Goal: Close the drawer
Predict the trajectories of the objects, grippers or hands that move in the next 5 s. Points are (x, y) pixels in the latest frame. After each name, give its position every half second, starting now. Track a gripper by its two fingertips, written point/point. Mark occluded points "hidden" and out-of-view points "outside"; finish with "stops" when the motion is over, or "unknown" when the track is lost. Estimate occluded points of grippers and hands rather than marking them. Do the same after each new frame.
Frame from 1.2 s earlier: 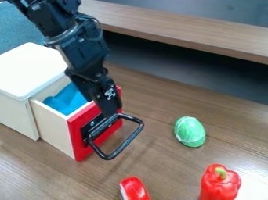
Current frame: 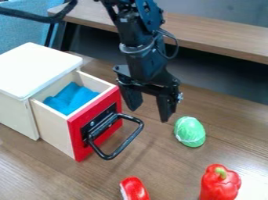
wooden drawer with red front and black handle: (77, 114) (77, 114) (77, 114) (75, 112) (73, 111) (66, 107) (56, 101) (49, 98) (44, 95) stops
black robot gripper: (134, 109)/(164, 121) (129, 107)/(157, 120) (122, 108)/(149, 121) (114, 112)/(139, 125) (105, 116)/(129, 129) (92, 114)/(115, 126) (78, 109)/(100, 119) (69, 105)/(91, 116) (64, 103)/(85, 114) (65, 102)/(86, 115) (92, 103)/(114, 118)

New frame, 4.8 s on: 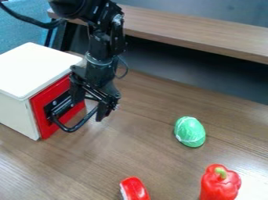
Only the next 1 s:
black robot gripper: (77, 104)/(98, 121) (114, 102)/(136, 115) (147, 82)/(170, 96)

